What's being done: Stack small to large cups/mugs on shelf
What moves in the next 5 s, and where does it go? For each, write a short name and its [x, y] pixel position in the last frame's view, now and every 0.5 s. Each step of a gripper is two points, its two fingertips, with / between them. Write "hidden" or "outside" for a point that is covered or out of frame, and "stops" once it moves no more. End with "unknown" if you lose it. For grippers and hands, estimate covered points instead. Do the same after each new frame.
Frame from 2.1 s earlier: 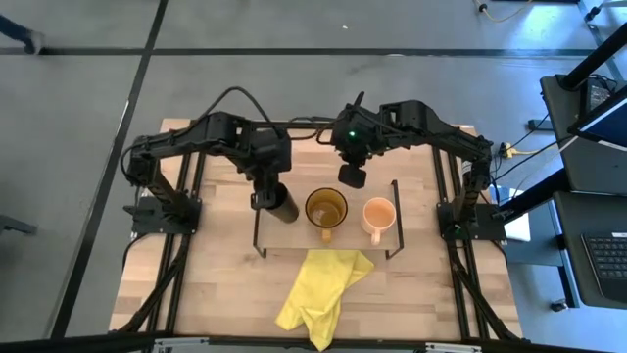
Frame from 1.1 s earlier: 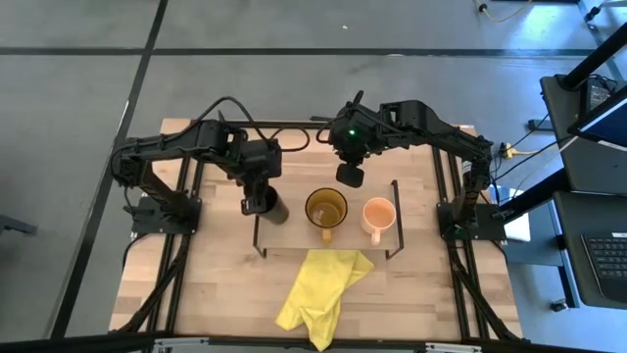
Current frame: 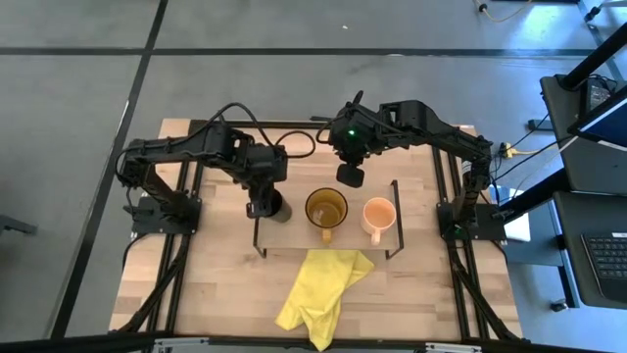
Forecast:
robot's left gripper: [271, 190]/[271, 191] [271, 190]/[271, 193] [270, 183]/[271, 187] [262, 160]/[263, 164] [254, 161]/[256, 165] [258, 177]/[259, 181] [266, 190]/[267, 194] [268, 197]/[269, 200] [264, 191]/[265, 195] [273, 190]/[274, 193] [263, 181]/[265, 184]

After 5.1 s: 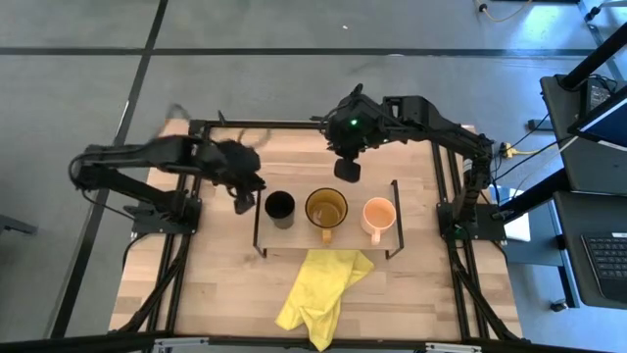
robot's left gripper: [265, 184]/[266, 187] [201, 121]/[201, 122] [171, 111]/[171, 112] [169, 148]/[169, 149] [167, 150]/[167, 151] [198, 158]/[198, 159] [228, 177]/[228, 178] [227, 164]/[228, 164] [239, 178]/[239, 179] stops
robot's right gripper: [331, 149]/[332, 145] [375, 115]/[376, 112] [416, 149]/[414, 145] [430, 179]/[427, 175] [462, 193]/[459, 189] [438, 202]/[436, 198] [411, 212]/[409, 208] [404, 218]/[403, 214] stops

